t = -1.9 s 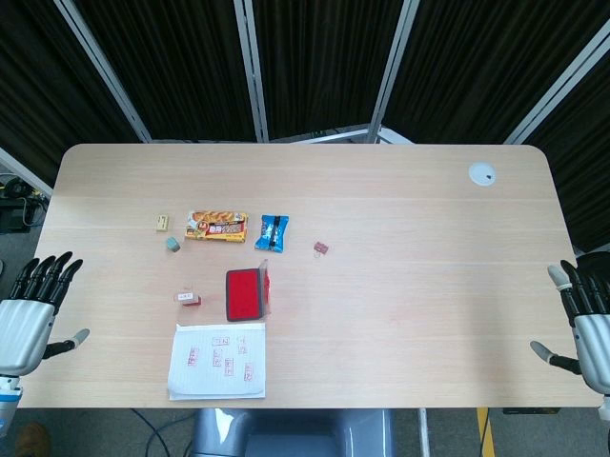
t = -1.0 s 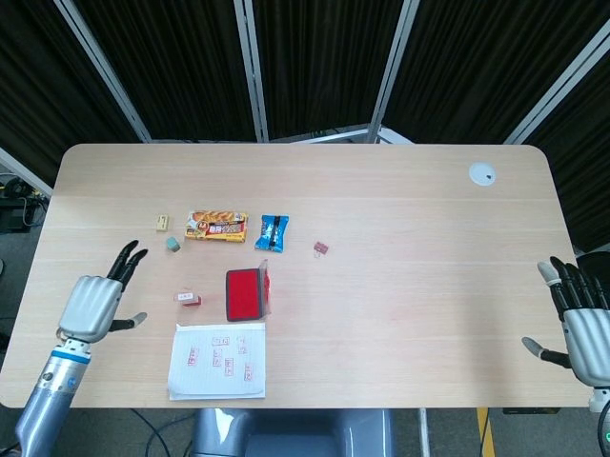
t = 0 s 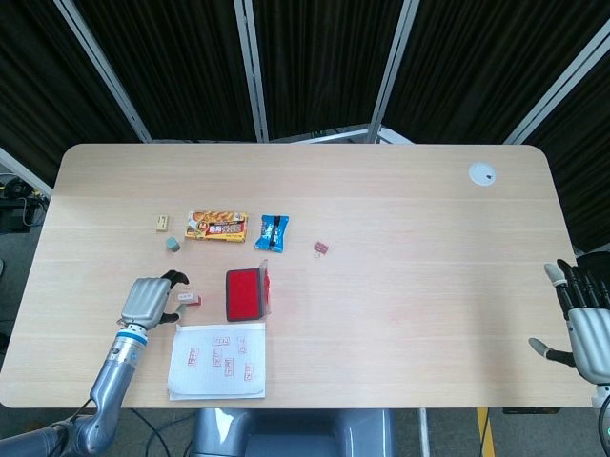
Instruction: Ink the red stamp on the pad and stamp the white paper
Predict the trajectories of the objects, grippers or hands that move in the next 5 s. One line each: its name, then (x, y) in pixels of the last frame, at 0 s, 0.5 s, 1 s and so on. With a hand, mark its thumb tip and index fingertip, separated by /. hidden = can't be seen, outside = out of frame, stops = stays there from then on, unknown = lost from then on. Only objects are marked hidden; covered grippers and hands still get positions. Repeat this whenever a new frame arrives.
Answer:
red and white stamp: (190, 299) (190, 299) (190, 299) (190, 300) (199, 292) (218, 286) (238, 286) stops
left robot hand: (184, 306)/(188, 284) (187, 306)/(190, 286) (188, 303)/(189, 289) (186, 300)/(188, 292) (197, 293)/(198, 285) (217, 288)/(218, 280) (238, 288)/(239, 279) stops
right robot hand: (530, 339)/(546, 265) (531, 338)/(548, 264) (531, 338)/(547, 265) (531, 338)/(547, 265) (531, 337)/(549, 263) (534, 335)/(553, 260) (539, 332)/(560, 258) (544, 331)/(565, 258) stops

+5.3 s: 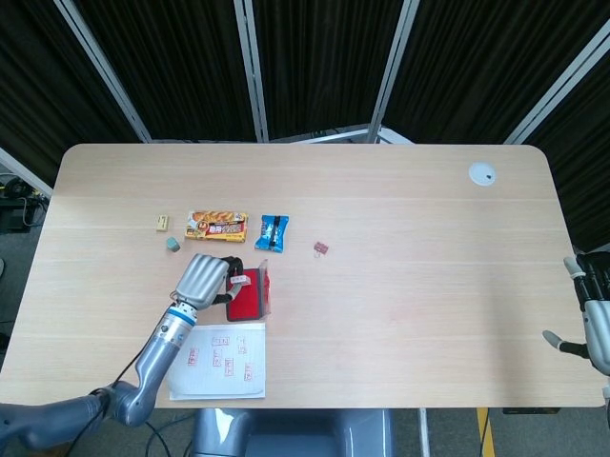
red and white stamp: (240, 282) (208, 309) (185, 331) (184, 340) (187, 339) (188, 341) (189, 342) (189, 342) (189, 339) (187, 326) (176, 297)
left robot hand: (240, 284)/(239, 275) (204, 311)/(205, 302) (181, 335)/(183, 325) (181, 344)/(184, 334) (184, 343)/(187, 334) (185, 344)/(188, 335) (186, 345)/(188, 336) (186, 345)/(188, 336) (185, 341)/(187, 333) (182, 329)/(184, 320) (170, 300)/(171, 291)

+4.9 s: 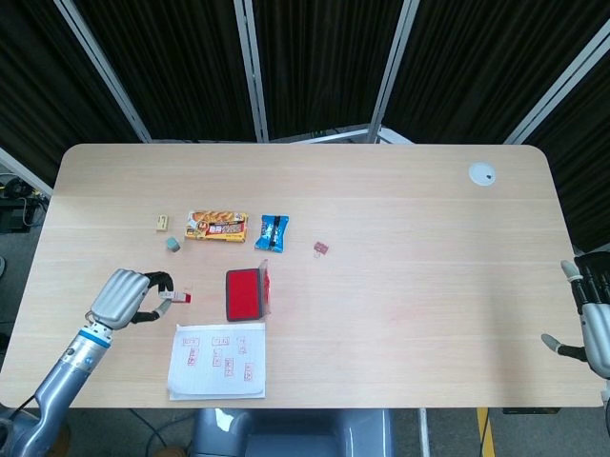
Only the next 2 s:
left robot hand: (170, 301)/(171, 291) (175, 297)/(176, 288) (177, 299)/(180, 290) (172, 304)/(179, 280) (169, 308)/(178, 268)

